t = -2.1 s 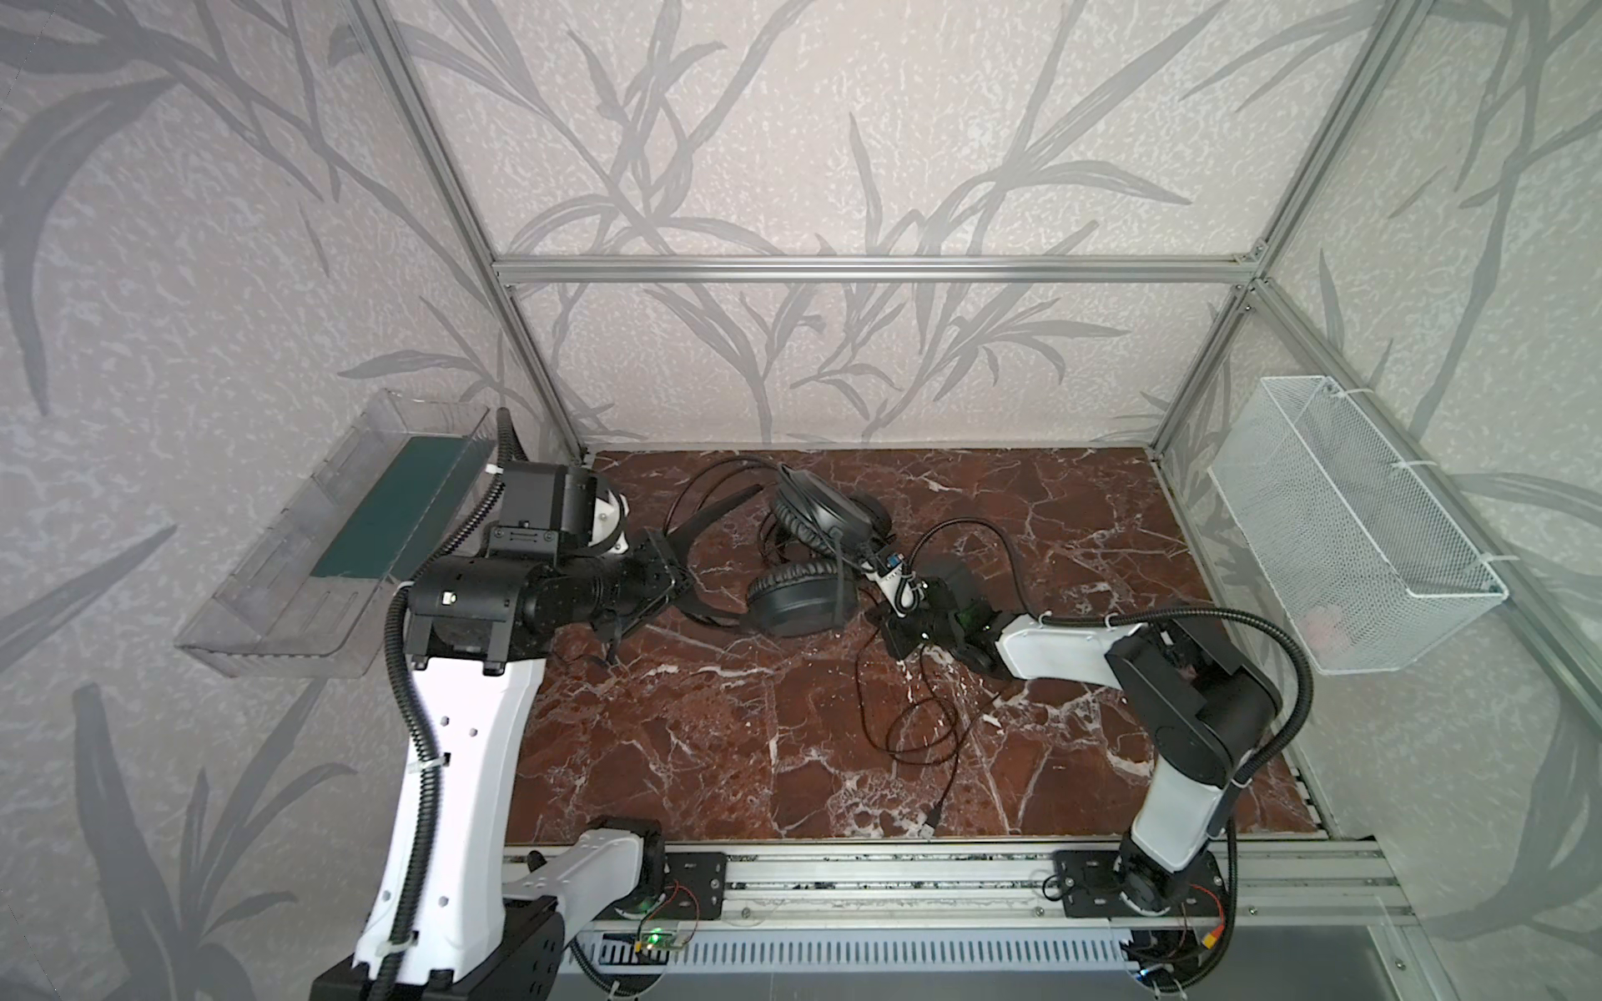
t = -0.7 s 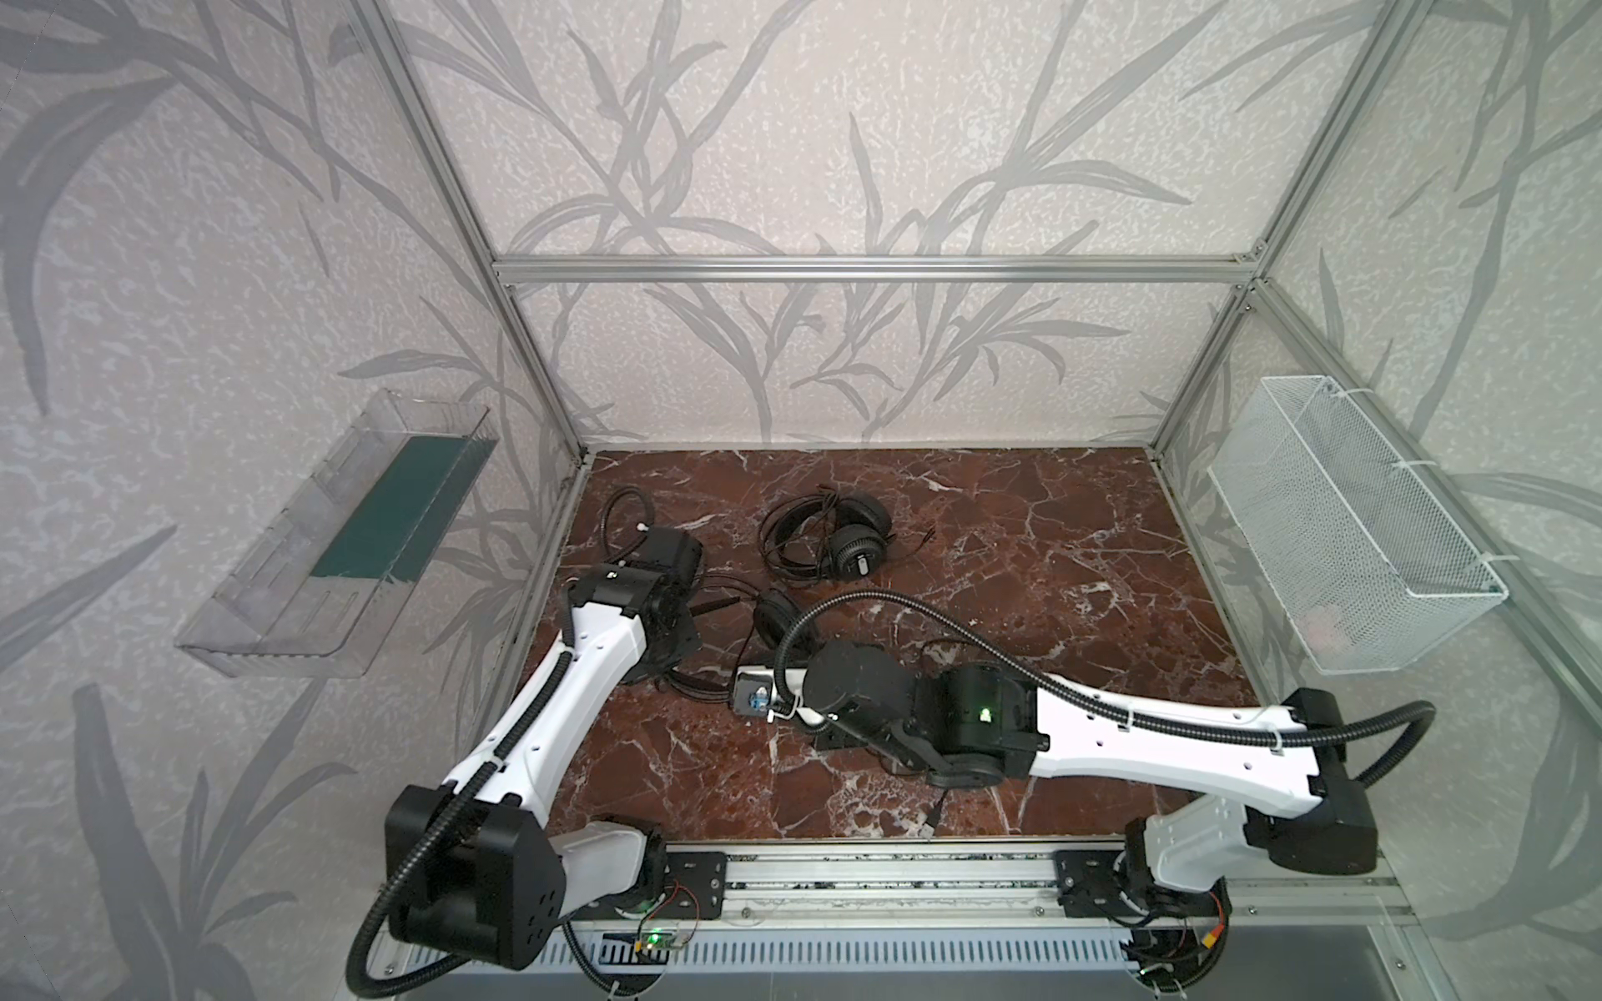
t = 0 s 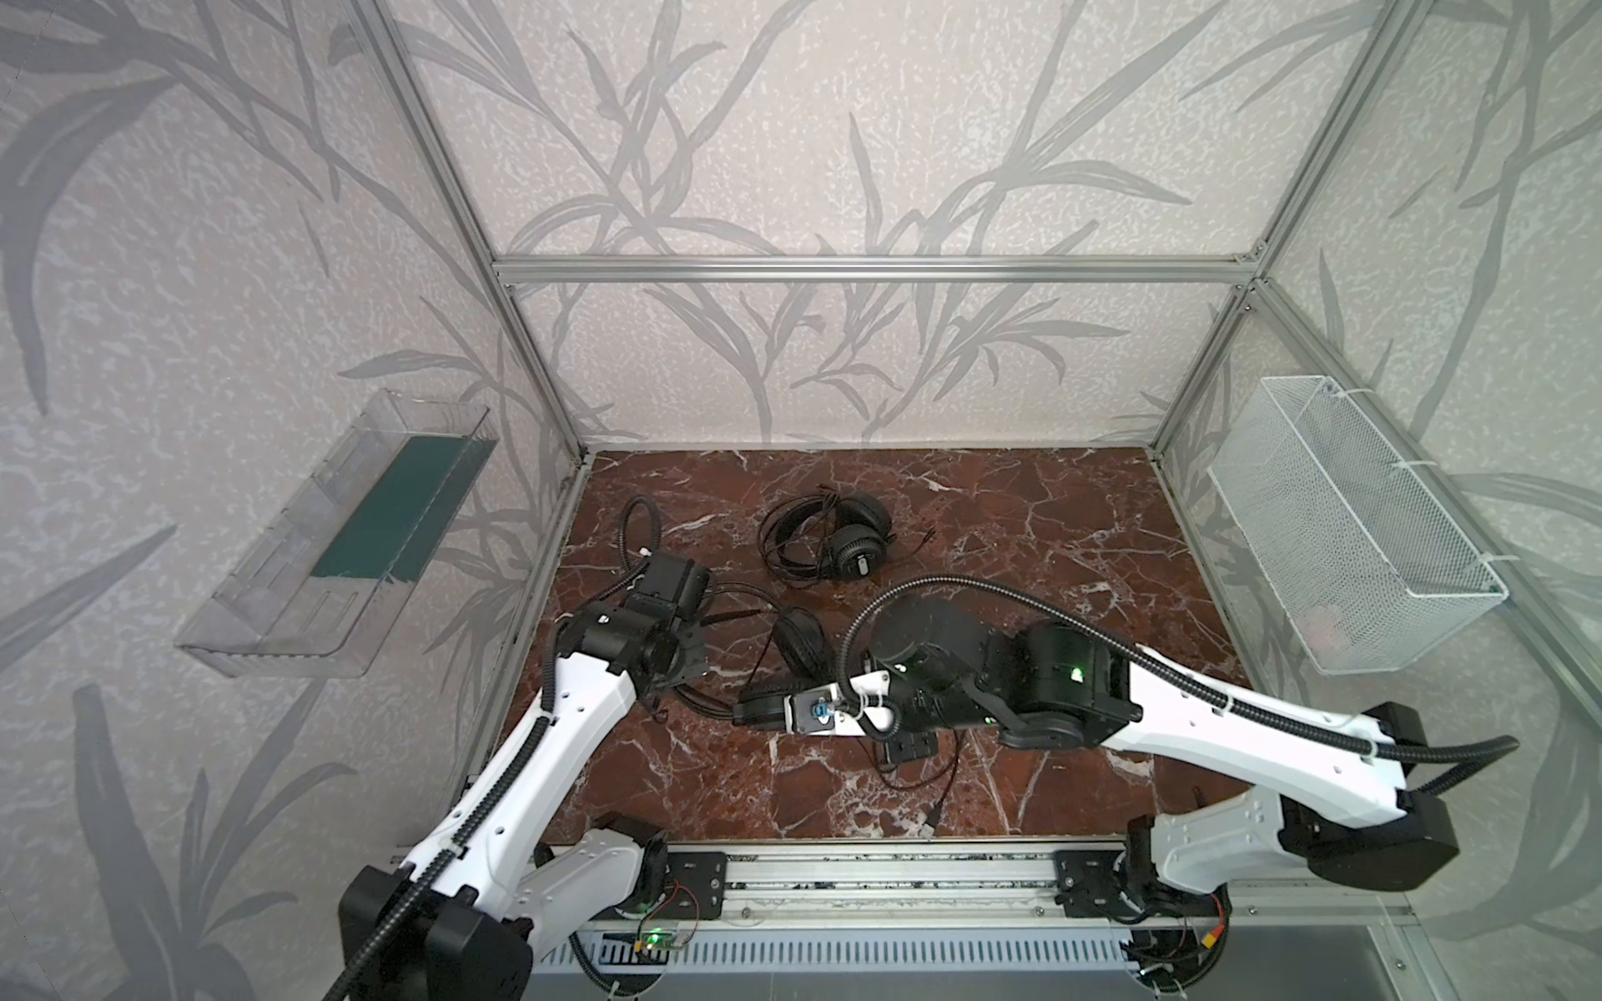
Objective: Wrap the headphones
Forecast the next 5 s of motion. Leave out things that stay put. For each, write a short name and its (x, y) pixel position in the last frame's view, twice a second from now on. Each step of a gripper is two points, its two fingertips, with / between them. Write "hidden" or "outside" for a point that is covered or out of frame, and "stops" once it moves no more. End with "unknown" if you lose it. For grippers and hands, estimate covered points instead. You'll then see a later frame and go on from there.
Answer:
black wired headphones: (766, 658) (776, 661) (778, 665) (785, 673) (809, 699) (814, 705) (806, 693) (789, 655) (786, 606) (780, 577) (776, 565)
left gripper: (693, 676)/(693, 656) (706, 673)/(706, 653) (706, 673)/(706, 653) (715, 680)/(715, 658) (737, 690)/(737, 663) (738, 692)/(738, 665) (727, 681)/(727, 654) (707, 651)/(706, 625) (703, 613)/(698, 588) (693, 595)/(686, 572) (689, 585)/(681, 563)
right gripper: (879, 753)/(886, 743) (914, 741)/(924, 733) (916, 767)/(926, 759) (932, 731)/(943, 723) (913, 674)/(923, 667) (882, 620)/(891, 611) (868, 594)/(874, 584) (884, 609)/(888, 598) (892, 631)/(896, 619) (863, 644)/(868, 632) (840, 654)/(845, 641)

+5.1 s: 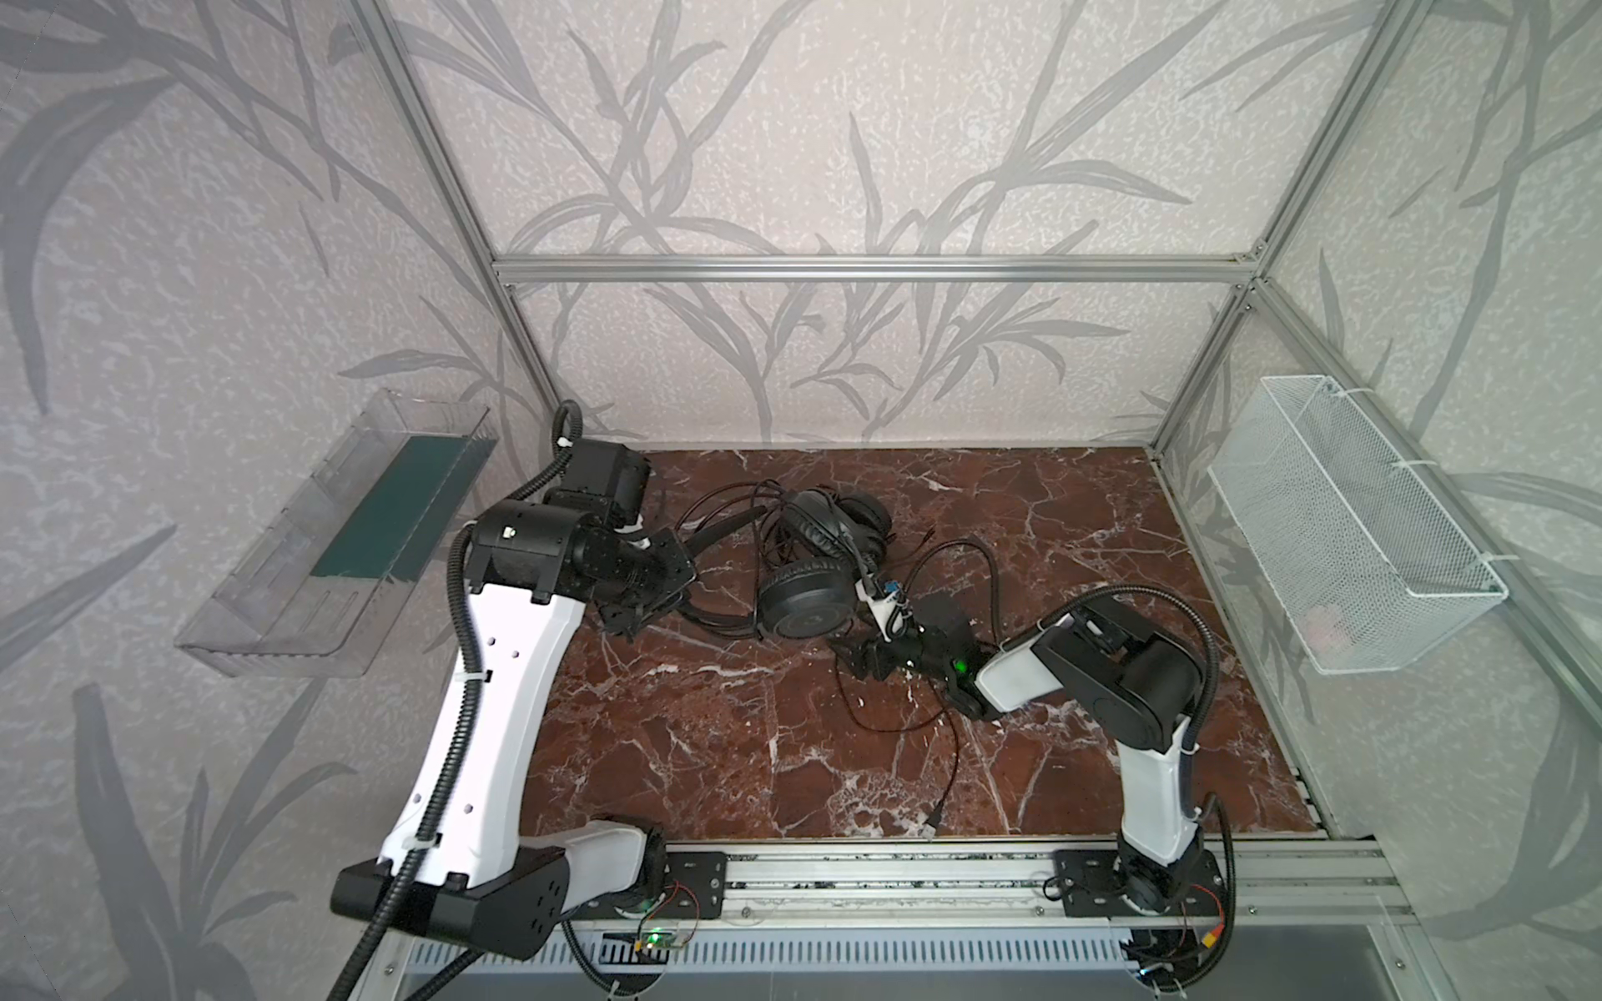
black wired headphones: (776, 563) (772, 553) (748, 541) (726, 571) (732, 575) (738, 580) (744, 591) (747, 634) (750, 658) (758, 660) (768, 659)
left gripper: (688, 583)/(681, 561) (684, 575)/(675, 553) (668, 568)/(658, 546) (653, 588)/(646, 568) (659, 599)/(650, 580) (664, 610)/(655, 591) (671, 621)/(662, 603) (682, 643)/(677, 623) (689, 658)/(686, 638) (695, 662)/(693, 642) (703, 663)/(702, 643)
right gripper: (836, 656)/(841, 643) (834, 646)/(841, 635) (821, 658)/(829, 648) (818, 798)/(824, 786) (824, 811)/(828, 798) (829, 823)/(833, 811) (834, 833)/(836, 820) (837, 817)/(839, 805) (851, 794)/(853, 782) (856, 763)/(860, 752) (851, 730)/(857, 720)

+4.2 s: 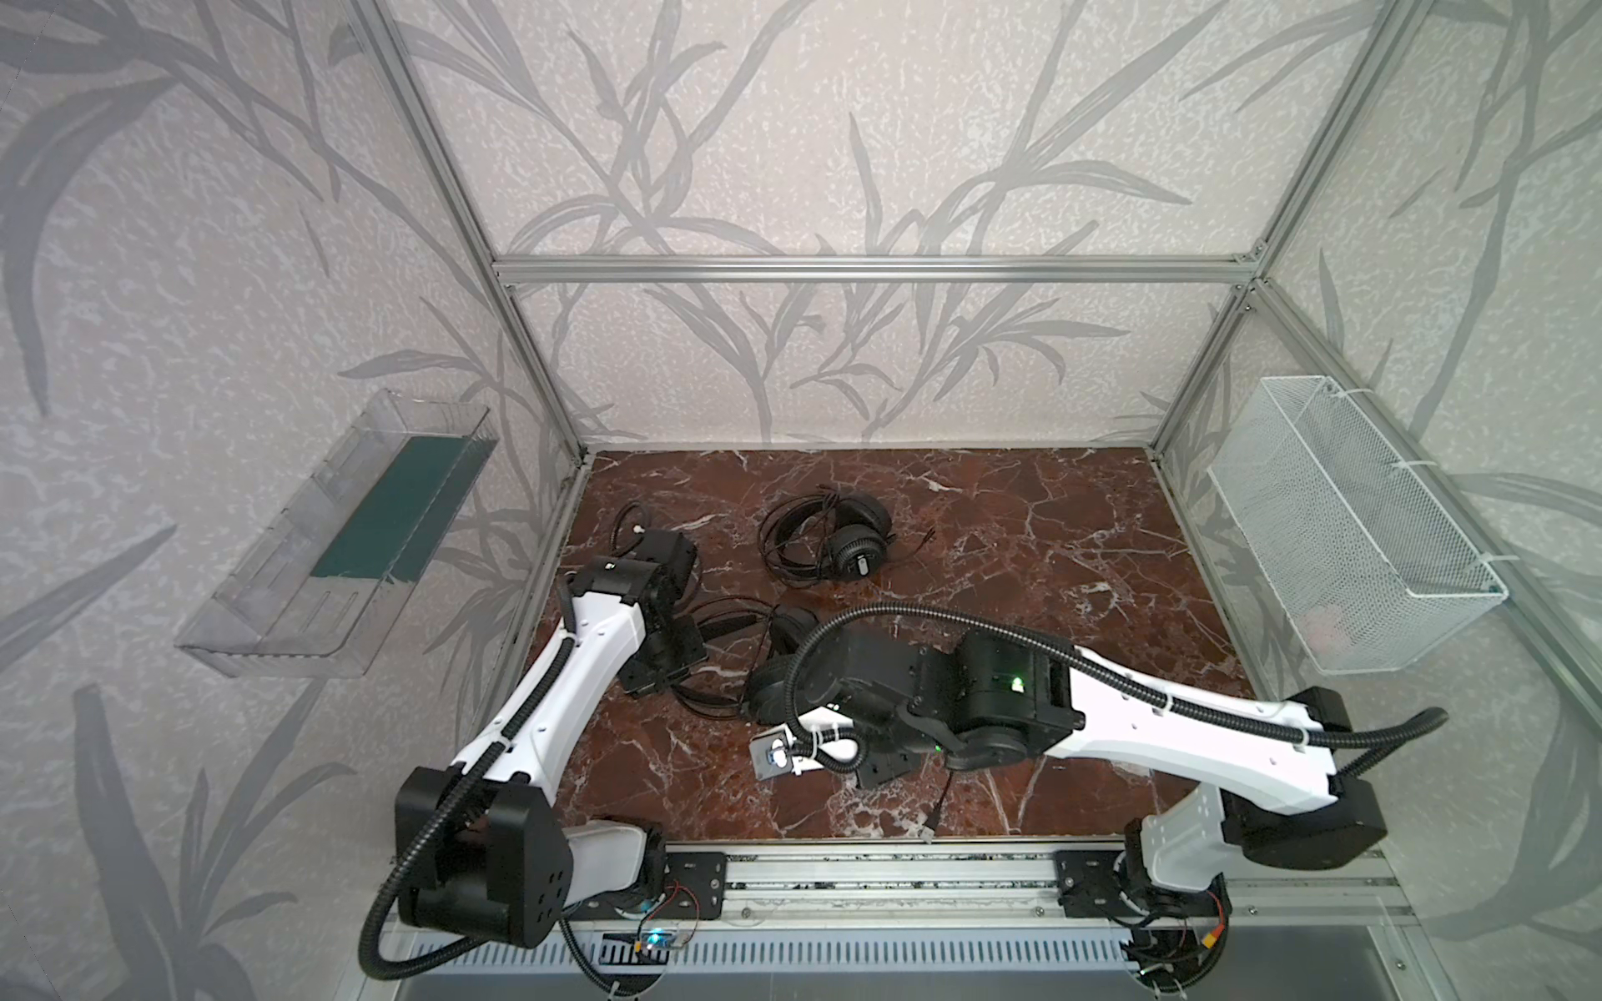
black wired headphones: (751, 661) (762, 660) (773, 659) (784, 658) (789, 665) (795, 672) (798, 663) (798, 631) (798, 600) (797, 576) (793, 568)
left gripper: (691, 661)/(688, 641) (698, 662)/(697, 642) (706, 664)/(705, 644) (713, 666)/(713, 646) (719, 667)/(719, 645) (725, 668)/(725, 644) (726, 661)/(725, 636) (719, 642)/(717, 617) (712, 624)/(708, 599) (706, 609)/(701, 584) (701, 601)/(696, 576)
right gripper: (859, 783)/(861, 771) (854, 750)/(859, 739) (849, 717)/(856, 707) (844, 683)/(854, 676) (840, 642)/(851, 635) (836, 600)/(848, 595) (847, 578)/(858, 572) (879, 585)/(887, 575) (912, 592)/(916, 579) (924, 621)/(927, 606) (896, 681)/(901, 667)

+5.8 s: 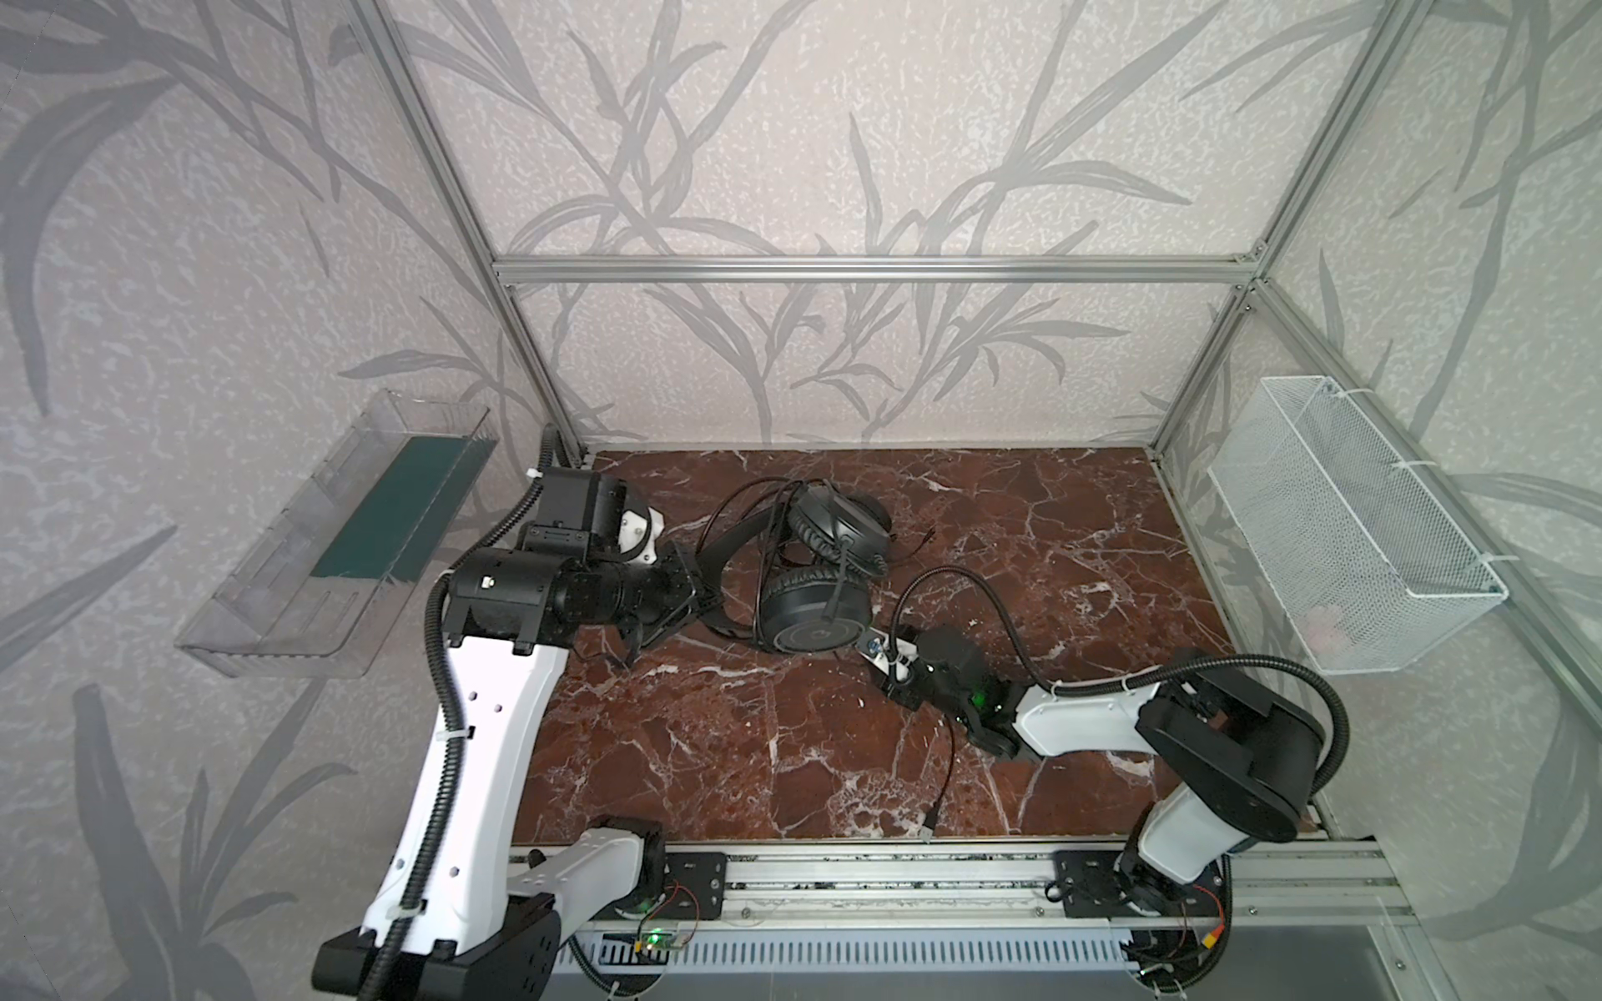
black wired headphones: (793, 568) (781, 548) (743, 548) (728, 572) (720, 557) (712, 536) (707, 536) (712, 577) (737, 628) (751, 650) (779, 660)
left gripper: (701, 601)/(696, 576) (693, 586)/(683, 561) (666, 588)/(653, 568) (653, 601)/(645, 581) (650, 602)/(641, 584) (649, 597)/(639, 579) (642, 594)/(633, 576) (647, 610)/(642, 592) (670, 639)/(667, 620) (690, 656)/(687, 636) (712, 660)/(711, 638)
right gripper: (881, 691)/(886, 678) (874, 743)/(879, 731) (834, 858)/(836, 846) (862, 926)/(868, 914) (884, 892)/(890, 881) (895, 839)/(903, 829) (886, 833)/(893, 823) (859, 844)/(864, 832) (874, 774)/(879, 761) (875, 726)/(880, 713) (864, 663)/(872, 654)

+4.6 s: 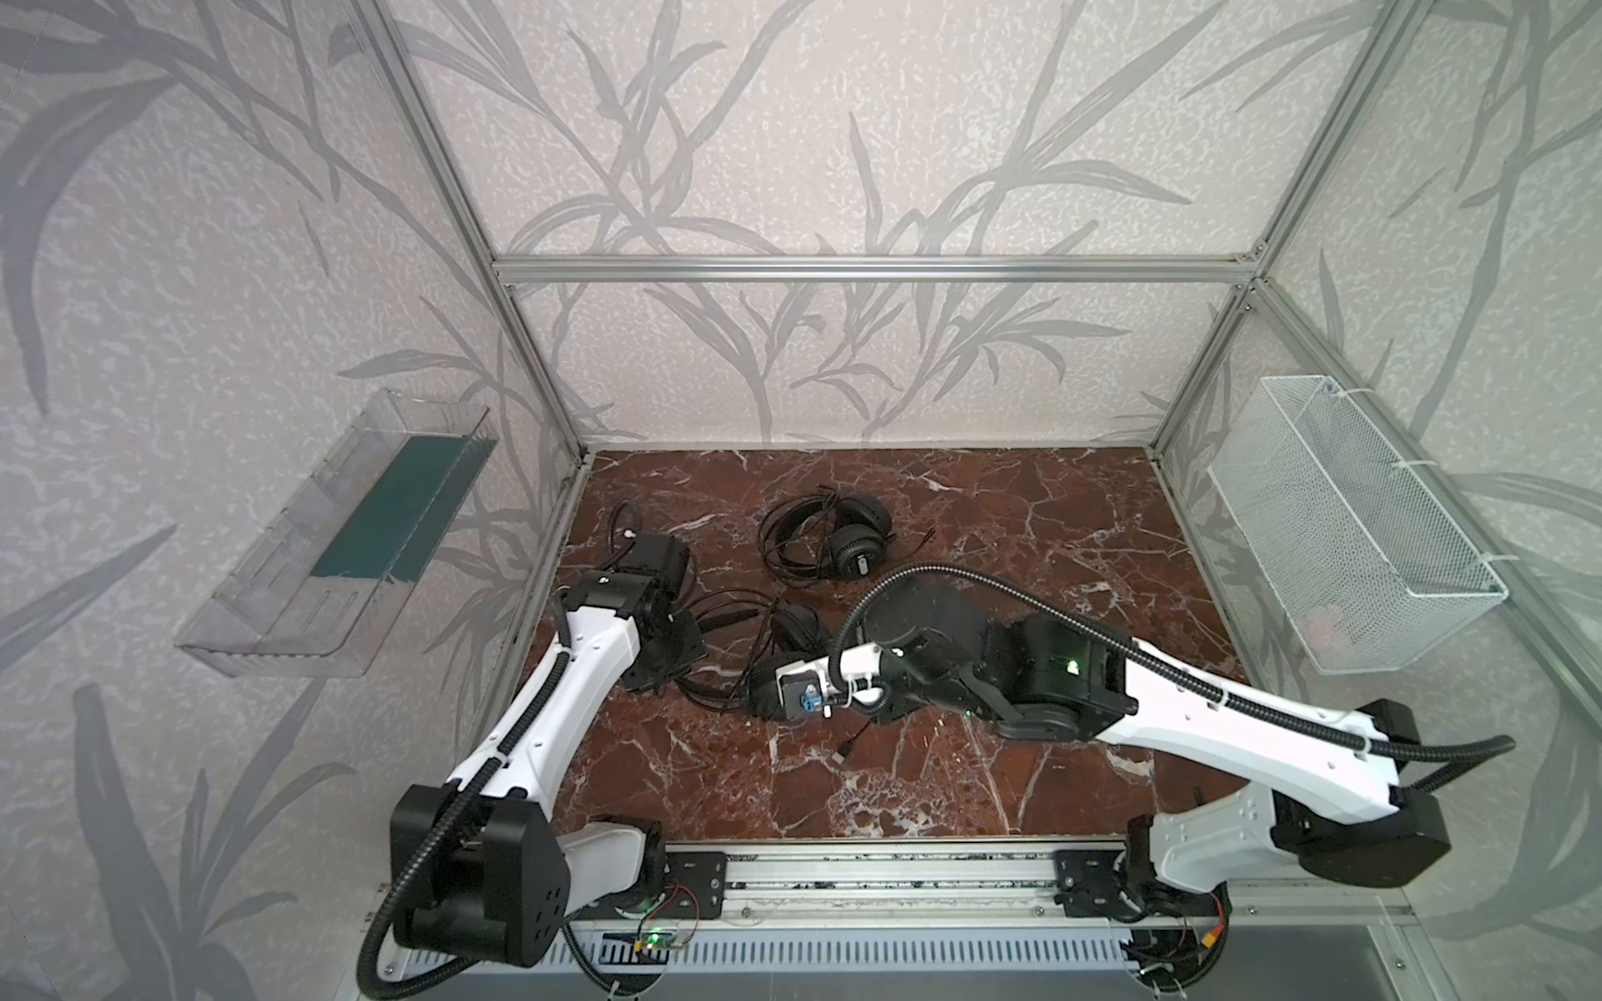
black wired headphones: (753, 653) (785, 661) (799, 665) (805, 660) (810, 652) (815, 645) (813, 635) (810, 626) (803, 626) (791, 615) (789, 614)
left gripper: (693, 658)/(691, 638) (716, 660)/(716, 638) (725, 663)/(725, 640) (729, 659)/(728, 636) (732, 654)/(730, 630) (735, 649)/(733, 624) (733, 644)/(730, 619) (729, 639)/(727, 614) (718, 640)/(715, 615) (704, 627)/(699, 602) (696, 623)/(691, 596)
right gripper: (874, 718)/(879, 706) (861, 649)/(870, 641) (861, 614)/(873, 608) (853, 600)/(865, 594) (843, 590)/(854, 584) (833, 580)/(843, 573) (838, 566)/(848, 560) (846, 552)/(856, 547) (855, 548)/(864, 539) (871, 564)/(876, 551) (876, 600)/(882, 588)

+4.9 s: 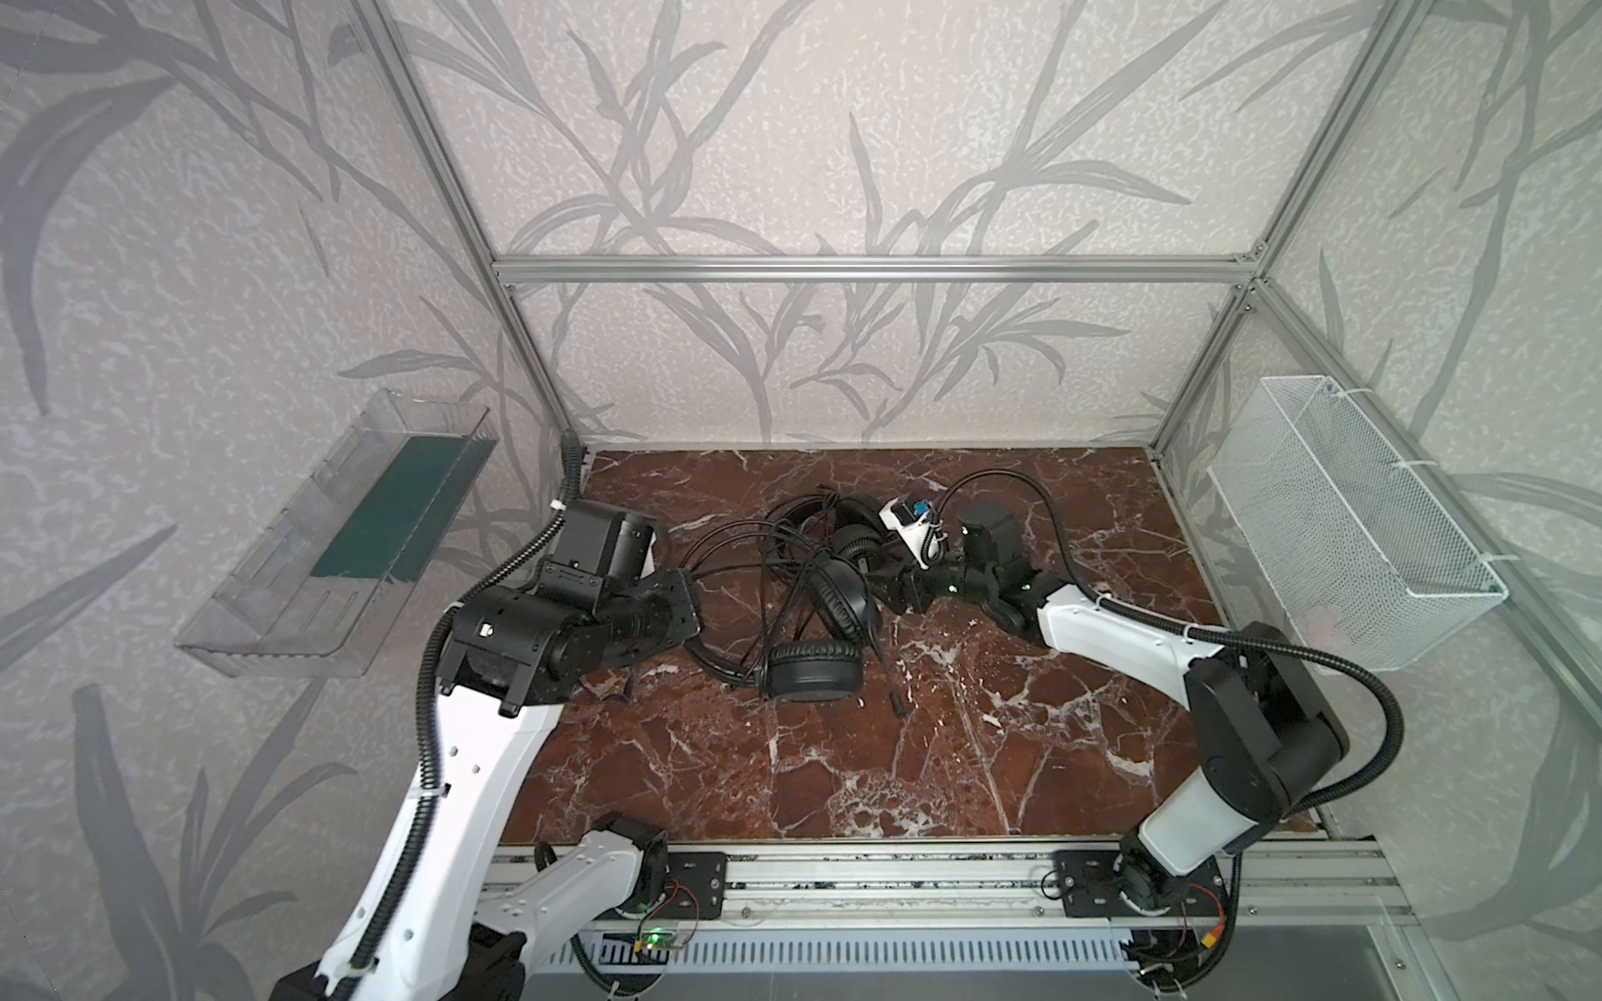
black wired headphones: (789, 613) (789, 615) (789, 612) (789, 605) (789, 593) (789, 583) (768, 546) (752, 578) (744, 589) (748, 603) (755, 625)
left gripper: (696, 623)/(691, 596) (696, 623)/(691, 596) (696, 619)/(691, 592) (694, 614)/(689, 587) (693, 601)/(688, 573) (691, 596)/(686, 568) (681, 576)/(671, 551) (679, 597)/(673, 574) (677, 609)/(672, 588) (680, 617)/(675, 597) (690, 631)/(686, 611)
right gripper: (879, 596)/(884, 583) (868, 619)/(873, 606) (866, 621)/(871, 609) (864, 619)/(871, 606) (886, 641)/(891, 628) (881, 641)/(886, 628) (816, 718)/(824, 708) (803, 725)/(815, 717) (802, 728)/(814, 721) (807, 739)/(818, 730) (804, 745)/(813, 735)

